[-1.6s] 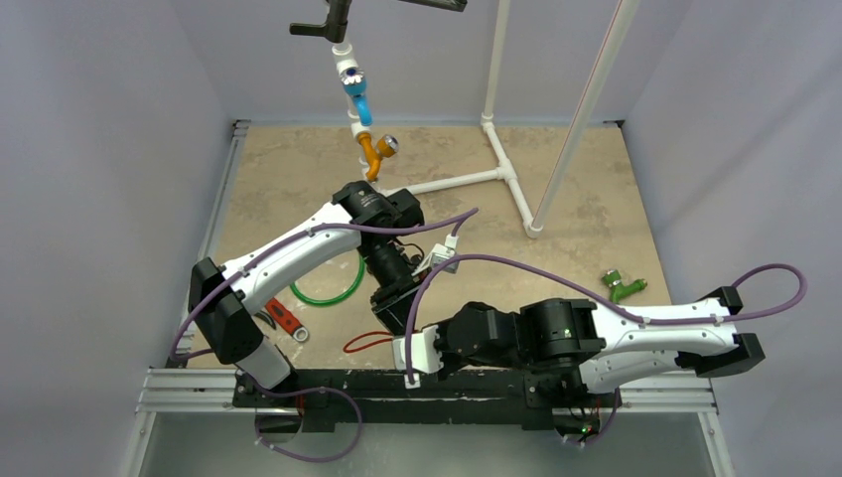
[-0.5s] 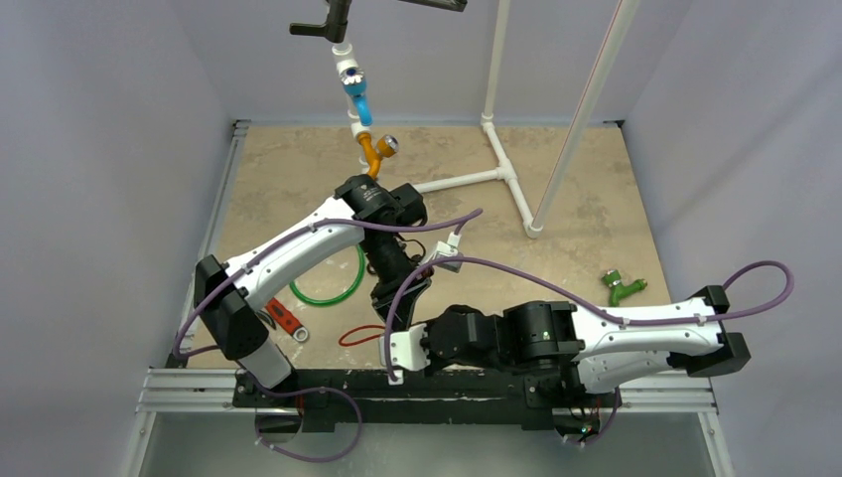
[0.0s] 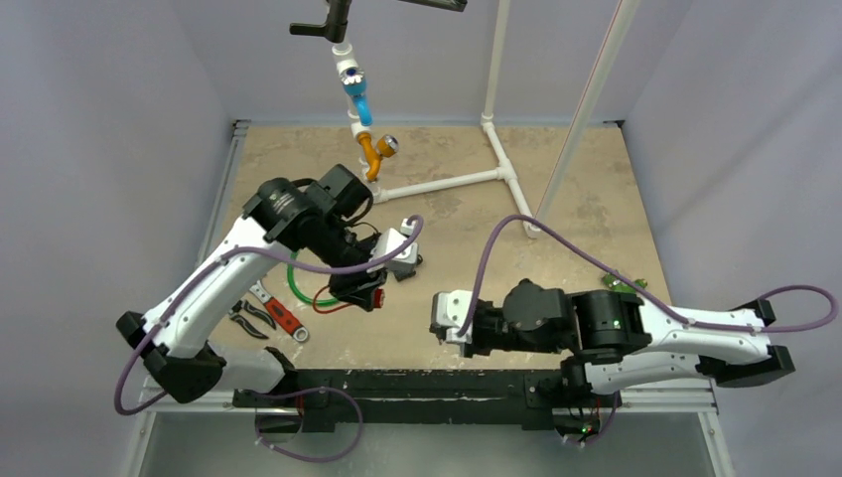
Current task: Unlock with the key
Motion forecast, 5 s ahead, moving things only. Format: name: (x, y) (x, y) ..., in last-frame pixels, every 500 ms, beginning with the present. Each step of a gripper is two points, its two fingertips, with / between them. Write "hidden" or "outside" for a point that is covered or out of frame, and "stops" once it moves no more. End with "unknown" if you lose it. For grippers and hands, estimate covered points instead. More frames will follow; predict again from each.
red cable padlock: (353, 299) (359, 285) (366, 271) (375, 260) (376, 259) (378, 258) (378, 258) (377, 258) (375, 253) (372, 248) (368, 244)
small key on a ring with a spare: hidden hidden (422, 312) (411, 305) (409, 298) (408, 291) (409, 289) (410, 287) (409, 285) (407, 281) (408, 277)
robot's left gripper: (377, 295)/(374, 308) (374, 278)/(370, 295) (387, 277)/(381, 291) (395, 271)/(389, 284) (394, 270)/(389, 282) (396, 270)/(390, 281) (396, 270)/(390, 281) (396, 271)/(390, 282) (396, 268)/(390, 278) (393, 259)/(385, 269) (395, 253)/(388, 262)
robot's right gripper: (430, 326)/(430, 324) (432, 313)/(432, 310) (413, 309)/(413, 307) (405, 301)/(405, 298) (403, 292)/(404, 290) (402, 288)/(403, 286) (405, 286)/(405, 284) (405, 285)/(406, 283) (404, 283)/(405, 281) stops

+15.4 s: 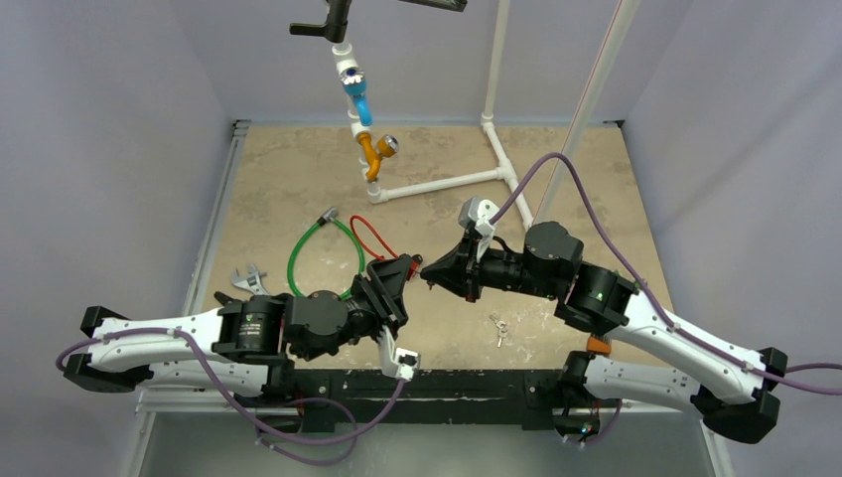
robot's right gripper: (422, 271)/(422, 268) (419, 271)/(420, 269) (417, 273)/(418, 271) (417, 274)/(418, 272) (417, 278)/(418, 276) (415, 278)/(416, 277) (412, 278)/(413, 276) (409, 274)/(410, 273) (407, 278)/(417, 260) (404, 278)/(422, 247) (407, 272)/(421, 245)

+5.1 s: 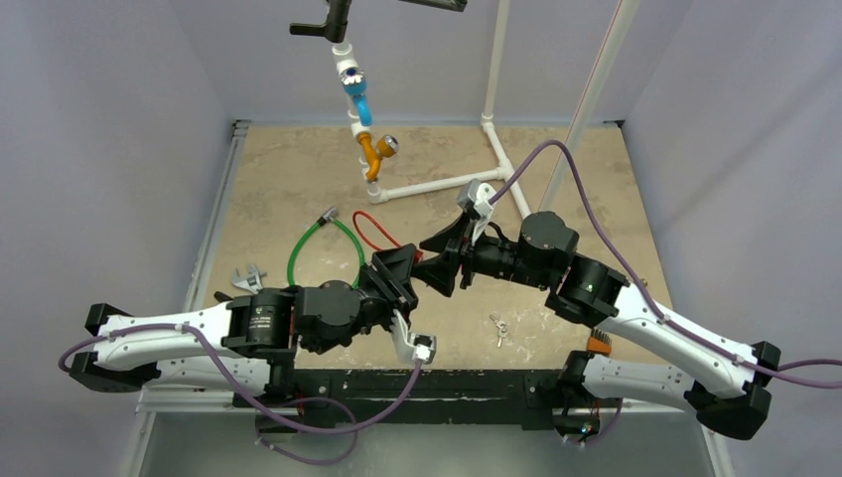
red cable padlock: (389, 240) (394, 234) (403, 230) (396, 250) (393, 262) (392, 269) (391, 274) (391, 271) (386, 267) (390, 261) (393, 256)
small key on a ring with a spare: (428, 262) (432, 259) (439, 252) (438, 270) (430, 273) hidden hidden (428, 272) (424, 259) (427, 249) (430, 239)
robot's left gripper: (416, 250)/(413, 262) (415, 235)/(414, 249) (407, 209)/(414, 264) (411, 230)/(406, 283) (417, 262)/(415, 290) (414, 260)/(413, 294) (416, 279)/(415, 289) (414, 271)/(414, 281) (407, 264)/(408, 273) (411, 252)/(414, 260) (412, 250)/(415, 258)
robot's right gripper: (406, 269)/(418, 245) (406, 245)/(410, 238) (420, 247)/(424, 240) (418, 261)/(422, 254) (413, 272)/(416, 264) (416, 271)/(418, 263) (413, 278)/(415, 269) (414, 282)/(420, 251) (450, 207)/(451, 205) (438, 207)/(440, 206) (433, 213)/(435, 212)

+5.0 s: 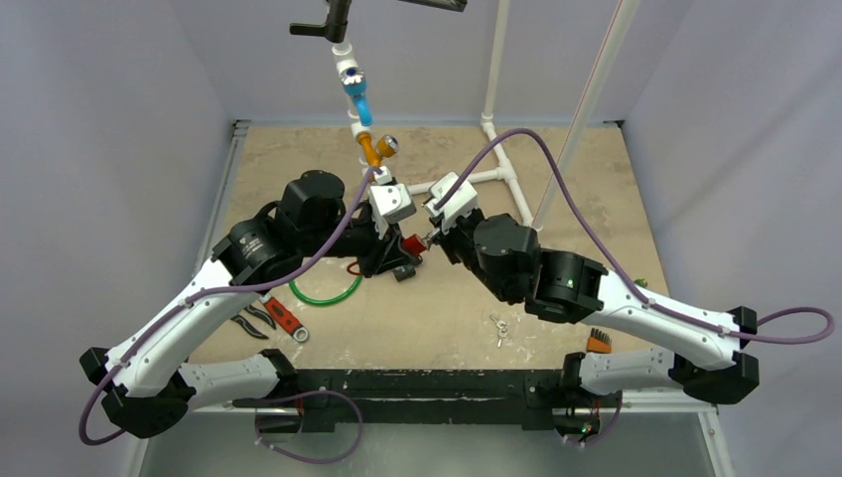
red cable padlock: (393, 256) (388, 258) (380, 259) (379, 254) (390, 266) (391, 280) (383, 291) (380, 296) (378, 300) (372, 308) (372, 307)
small key on a ring with a spare: (430, 238) (420, 242) (408, 241) (406, 233) (421, 255) (426, 280) (421, 291) (420, 290) (416, 288) (409, 295) (410, 296)
robot's left gripper: (412, 250)/(415, 258) (410, 253)/(413, 261) (397, 252)/(400, 259) (398, 238)/(402, 245) (403, 260)/(406, 267) (408, 285)/(408, 293) (395, 295)/(395, 303) (394, 294)/(395, 301) (398, 303)/(399, 310) (386, 311)/(386, 318) (386, 309)/(386, 317)
robot's right gripper: (434, 213)/(436, 211) (420, 221)/(422, 220) (409, 229)/(412, 227) (421, 246)/(427, 240) (447, 230)/(453, 226) (478, 242)/(499, 231) (457, 250)/(475, 242) (461, 252)/(465, 250) (448, 288)/(460, 263) (423, 284)/(429, 258) (419, 293)/(418, 275)

